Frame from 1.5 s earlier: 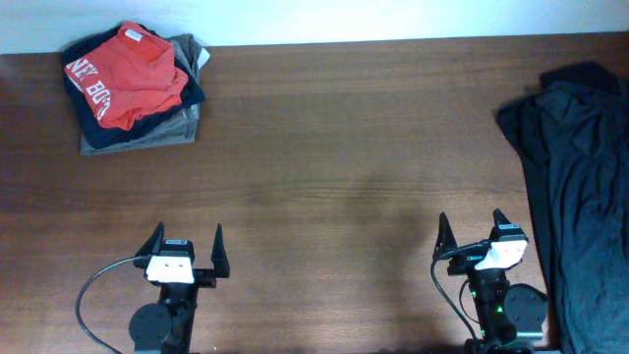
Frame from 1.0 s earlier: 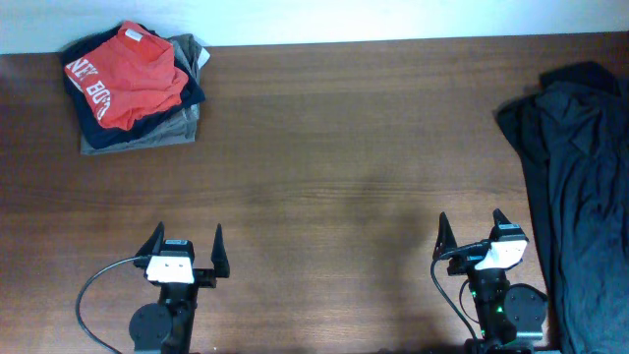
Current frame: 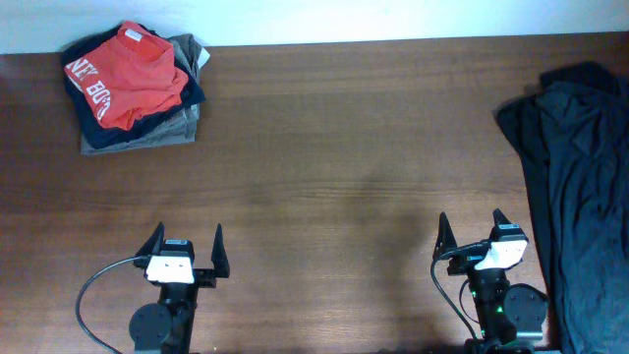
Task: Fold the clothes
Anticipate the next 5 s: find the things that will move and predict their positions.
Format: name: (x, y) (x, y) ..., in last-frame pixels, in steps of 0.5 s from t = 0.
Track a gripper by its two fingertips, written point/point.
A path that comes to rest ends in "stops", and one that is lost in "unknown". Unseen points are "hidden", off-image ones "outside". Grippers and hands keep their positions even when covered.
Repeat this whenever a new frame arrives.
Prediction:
robot's right gripper: (445, 214)/(495, 211) (410, 234)/(450, 213) (394, 261)/(423, 221) (418, 231)/(459, 190) (518, 86)/(577, 96) (581, 97)/(627, 118) (586, 122)/outside (586, 138)/(604, 144) (599, 143)/(611, 147) (602, 147)/(602, 147) (611, 85)/(611, 85)

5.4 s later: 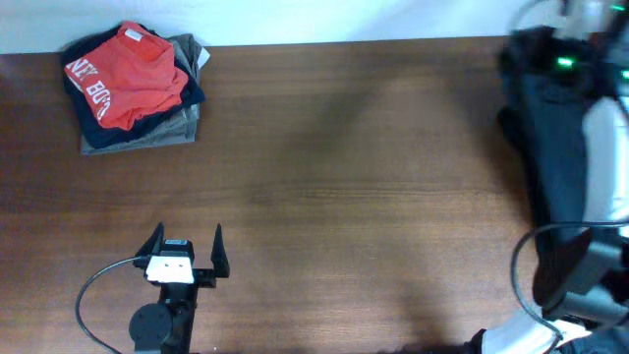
dark green Nike T-shirt: (578, 195) (509, 196) (452, 200) (413, 208) (388, 215) stops
black garment: (582, 179) (574, 180) (566, 183) (556, 188) (550, 191) stops
robot's right gripper: (516, 37)/(517, 37) (335, 66)/(335, 66) (217, 115)/(217, 115) (158, 172)/(158, 172) (157, 159)/(176, 144) (322, 74)/(376, 70) (448, 100)/(492, 116) (475, 204)/(527, 234) (432, 278)/(474, 308) (422, 294)/(459, 321) (424, 293)/(455, 317)

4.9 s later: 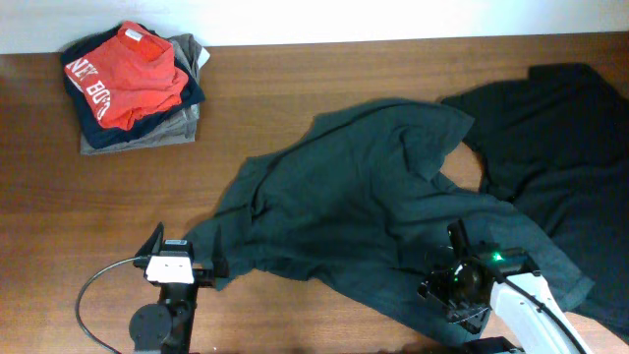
dark green Nike T-shirt: (387, 216) (387, 216) (387, 216) (387, 216) (387, 216) (387, 216) (387, 216) (387, 216) (379, 214) (360, 209) (340, 204)
robot's left gripper: (159, 225)/(213, 225) (159, 225)/(213, 225) (160, 225)/(213, 225) (178, 223)/(228, 228) (188, 237)/(236, 241) (185, 263)/(228, 244) (187, 285)/(224, 261) (206, 266)/(206, 266) (200, 243)/(200, 243) (189, 224)/(189, 224) (143, 193)/(143, 193)
robot's right gripper: (424, 294)/(455, 318) (413, 283)/(443, 307) (405, 295)/(434, 316) (403, 291)/(434, 316) (403, 290)/(434, 315) (402, 290)/(434, 314) (402, 289)/(434, 314) (406, 291)/(431, 311) (419, 294)/(419, 295) (425, 255)/(425, 255) (426, 182)/(426, 182)

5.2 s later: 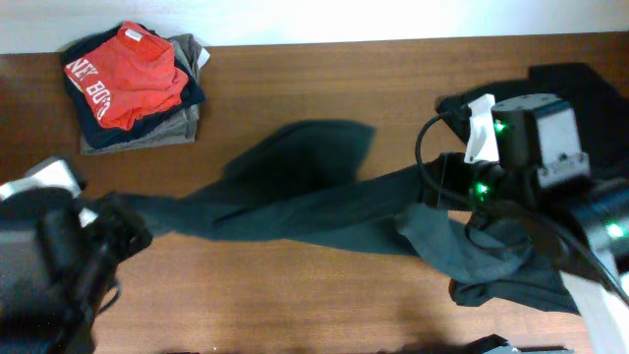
dark green Nike T-shirt: (332, 202) (297, 214) (298, 161) (313, 156) (314, 168) (310, 173) stops
robot's left gripper: (112, 202)/(112, 202) (90, 202)/(90, 202) (129, 66)/(129, 66) (103, 84)/(103, 84) (138, 175)/(194, 162) (140, 171)/(196, 157) stops
robot's right gripper: (422, 172)/(422, 172) (410, 161)/(410, 161) (392, 67)/(393, 67) (466, 65)/(471, 66) (428, 133)/(459, 139) (480, 147)/(481, 147) (474, 171)/(474, 171) (465, 179)/(465, 179) (465, 180)/(465, 180) (475, 184)/(475, 184) (526, 197)/(526, 197)

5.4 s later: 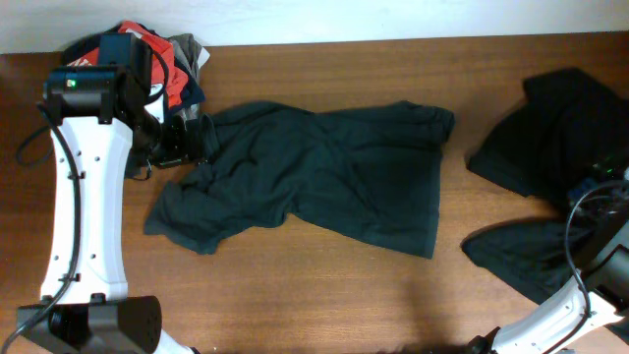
black garment: (564, 195) (564, 195) (564, 195) (566, 198) (569, 202) (572, 206) stops
robot's right gripper: (576, 225)/(576, 225) (579, 158)/(579, 158) (479, 146)/(480, 146) (464, 155)/(464, 155) (492, 161)/(492, 161) (578, 192)/(578, 192) (595, 156)/(598, 159) (511, 170)/(511, 171) (501, 211)/(501, 212) (489, 232)/(492, 234) (490, 239)/(493, 241)

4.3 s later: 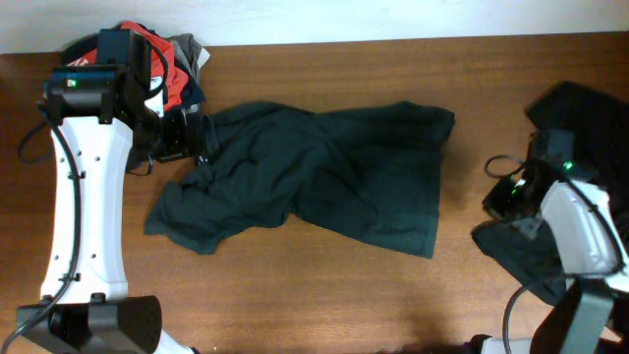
black garment: (575, 208) (575, 208) (575, 208) (581, 201) stops
robot's left gripper: (142, 162)/(197, 149) (142, 168)/(197, 155) (141, 171)/(197, 158) (141, 171)/(197, 158) (141, 171)/(197, 158) (147, 165)/(201, 150) (149, 187)/(202, 166) (158, 241)/(206, 209) (162, 258)/(198, 221) (169, 265)/(201, 228) (176, 281)/(203, 242)
robot's right gripper: (495, 216)/(499, 219) (489, 231)/(492, 233) (497, 246)/(499, 248) (534, 259)/(536, 262) (624, 285)/(625, 288) (577, 188)/(580, 194) (437, 176)/(483, 193) (434, 183)/(483, 197) (422, 204)/(467, 217) (419, 209)/(461, 226) (419, 209)/(461, 226)

